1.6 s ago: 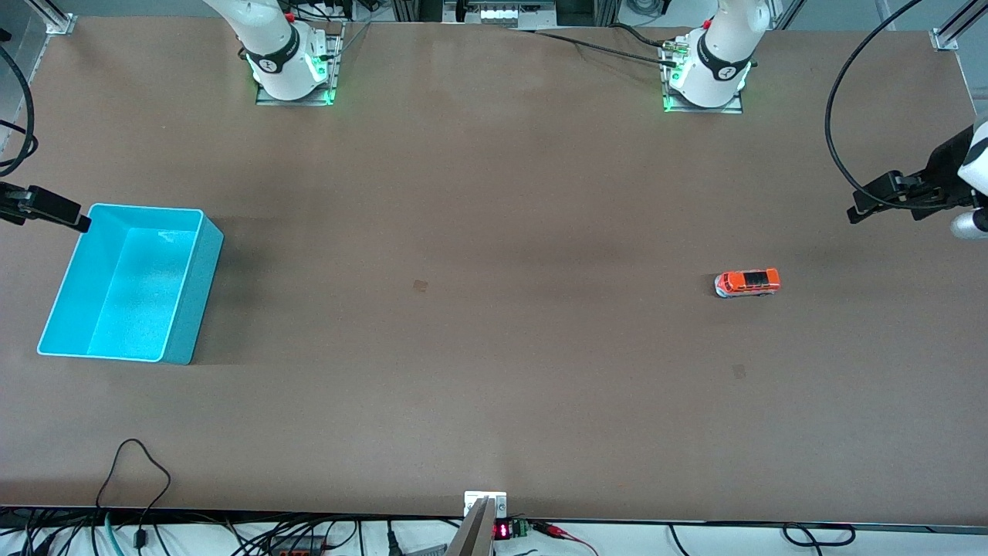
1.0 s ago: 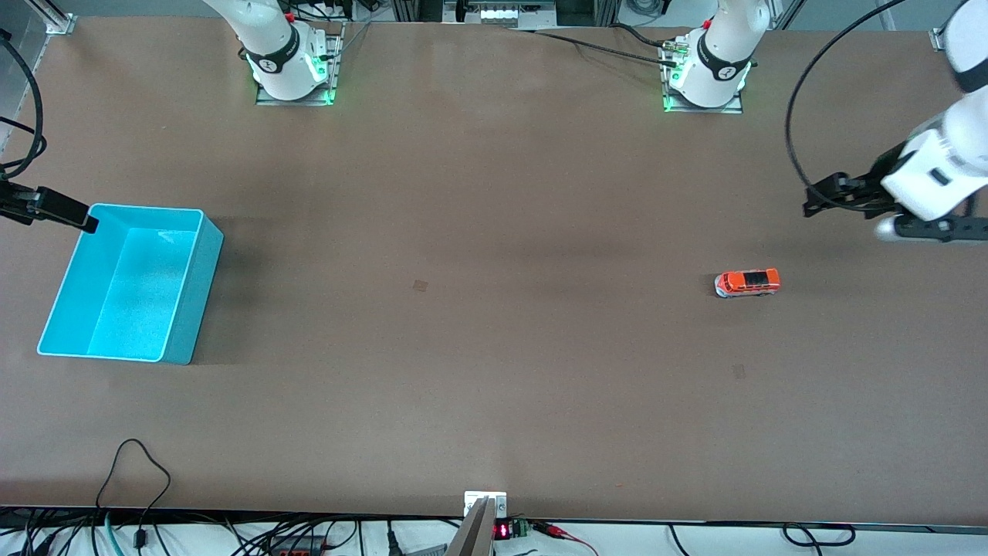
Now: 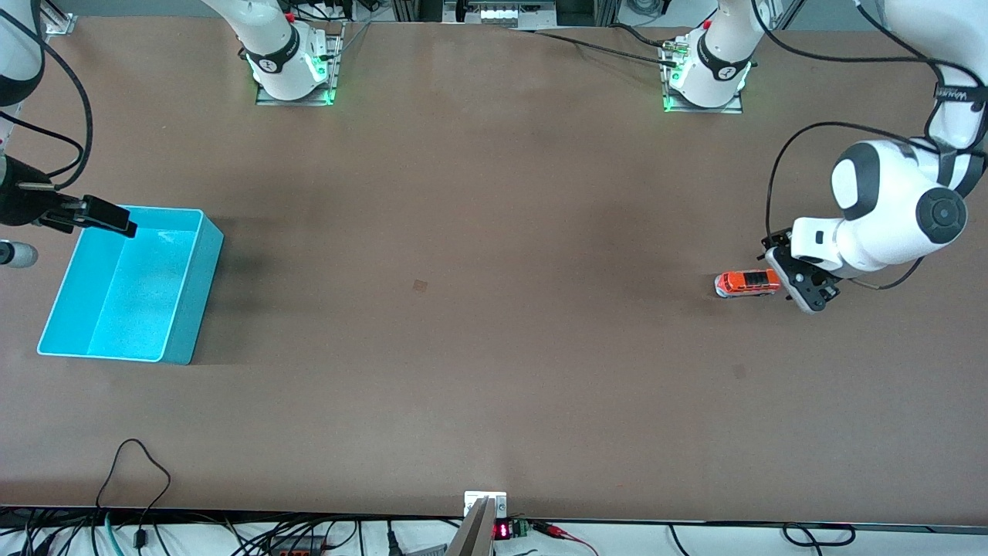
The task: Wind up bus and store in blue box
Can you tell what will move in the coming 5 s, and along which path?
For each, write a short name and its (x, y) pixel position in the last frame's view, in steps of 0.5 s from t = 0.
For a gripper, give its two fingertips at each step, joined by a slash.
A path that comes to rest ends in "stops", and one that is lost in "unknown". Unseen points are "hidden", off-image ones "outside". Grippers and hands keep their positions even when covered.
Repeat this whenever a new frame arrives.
orange toy bus: (747, 283) (747, 283) (747, 283) (747, 283) (747, 283) (747, 283) (748, 283) (761, 283) (778, 283) (804, 283) (820, 282)
robot's left gripper: (761, 258)/(787, 295) (752, 266)/(769, 304) (745, 262)/(760, 299) (741, 261)/(755, 297) (740, 266)/(751, 297) (741, 272)/(748, 293) (742, 272)/(748, 293) (747, 272)/(752, 293) (769, 273)/(774, 294) (801, 273)/(805, 295) (823, 275)/(827, 297)
robot's right gripper: (75, 227)/(131, 231) (90, 227)/(146, 230) stops

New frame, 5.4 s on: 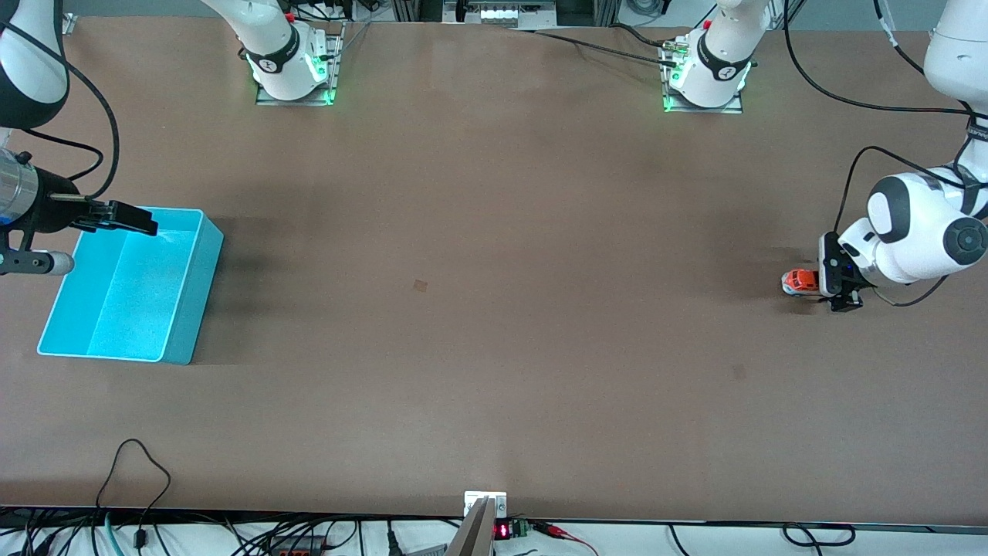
orange toy bus: (814, 281) (744, 280) (635, 278) (493, 275) (333, 272) (242, 270) stops
robot's left gripper: (820, 262)/(822, 298) (832, 254)/(828, 296) (815, 274)/(814, 318) (788, 287)/(800, 333) (788, 298)/(820, 341) (815, 303)/(863, 333) (846, 295)/(905, 301) (852, 260)/(909, 256) (850, 241)/(906, 238) (842, 224)/(900, 223) (845, 219)/(903, 218)
robot's right gripper: (97, 226)/(152, 229) (97, 226)/(152, 229) (97, 226)/(152, 229) (99, 225)/(154, 224) (105, 220)/(158, 215) (106, 221)/(159, 214) (115, 221)/(167, 211) (137, 220)/(178, 197) (166, 257)/(197, 222) (202, 280)/(215, 240) (221, 283)/(232, 244)

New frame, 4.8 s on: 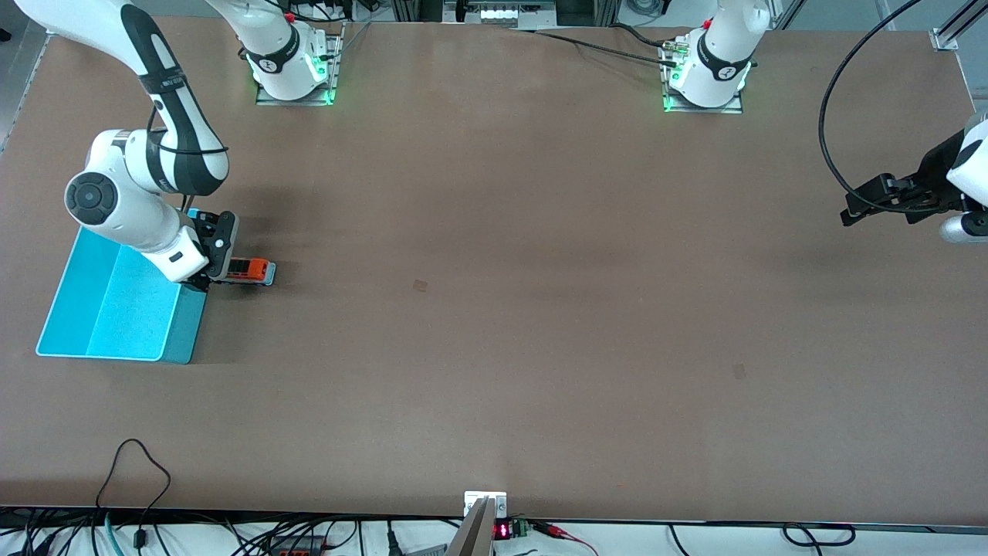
orange toy bus: (242, 270) (242, 270) (242, 270) (247, 287) (236, 298) (202, 291) (154, 266) (134, 256) (145, 256) (154, 257) (162, 258)
robot's right gripper: (216, 281)/(227, 241) (227, 289)/(238, 251) (235, 290)/(244, 257) (245, 289)/(255, 270) (223, 305)/(242, 289) (195, 296)/(217, 290) (126, 267)/(149, 264) (115, 260)/(137, 259) (131, 260)/(152, 260) (141, 260)/(161, 261) (138, 261)/(167, 262)

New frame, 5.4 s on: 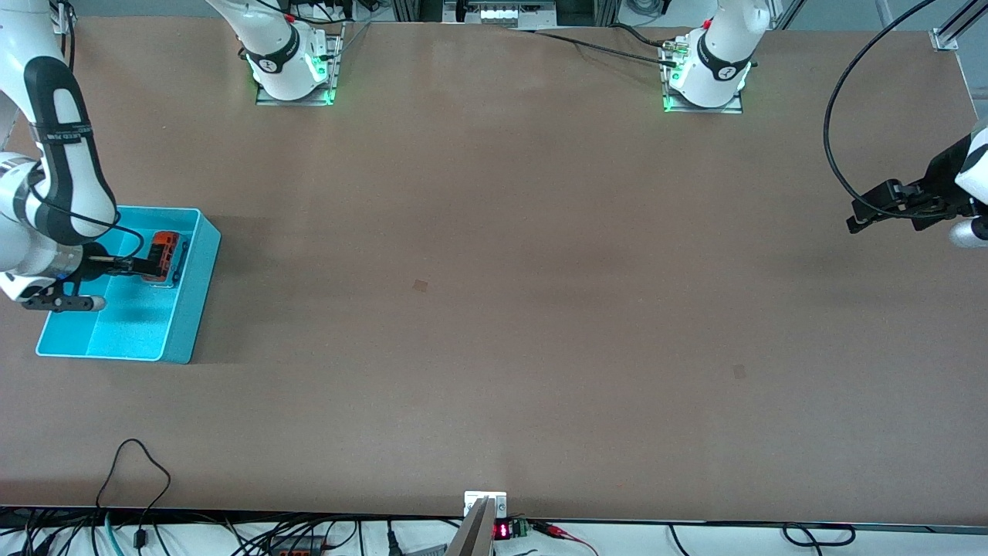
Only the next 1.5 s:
robot's right gripper: (117, 271)/(157, 272) (62, 264)/(109, 263) (50, 240)/(107, 235) (47, 213)/(107, 207)

